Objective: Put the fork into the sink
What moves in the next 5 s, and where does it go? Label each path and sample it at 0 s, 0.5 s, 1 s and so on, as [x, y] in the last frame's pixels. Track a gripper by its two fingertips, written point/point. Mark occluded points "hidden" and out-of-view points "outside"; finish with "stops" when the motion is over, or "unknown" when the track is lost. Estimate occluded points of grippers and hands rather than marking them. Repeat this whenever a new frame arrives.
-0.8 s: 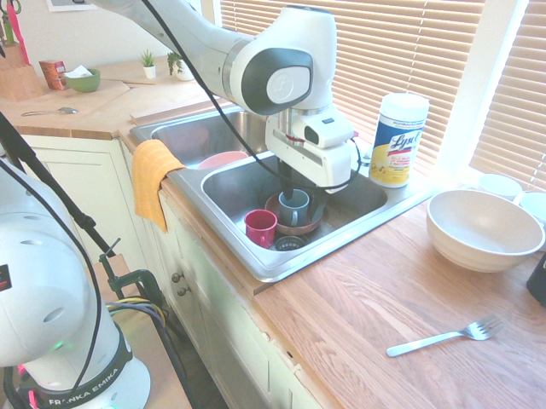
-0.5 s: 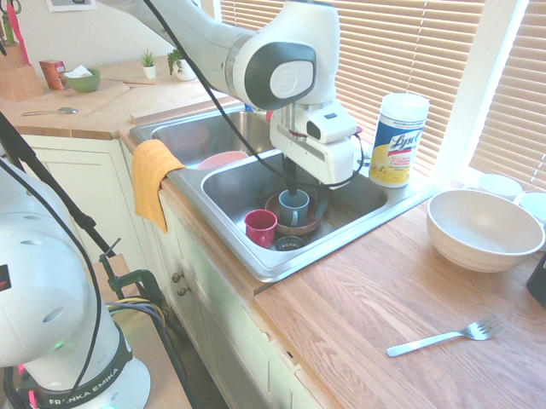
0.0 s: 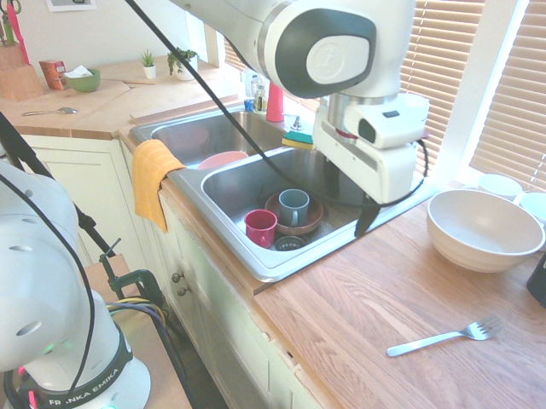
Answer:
silver fork: [447, 337] [447, 337] [447, 337] [447, 337] [447, 337] [444, 333] [452, 313] [366, 194] [315, 160] [305, 204] [300, 226]
gripper: [361, 231]/[335, 204] [418, 315]/[382, 273] [450, 337]/[414, 294] [449, 348]/[416, 305] [452, 342]/[425, 306] [442, 337]/[427, 316] [441, 320]/[440, 319] [411, 190]/[411, 190] [309, 148]/[309, 148] [306, 204]/[306, 204] [302, 226]/[302, 226]

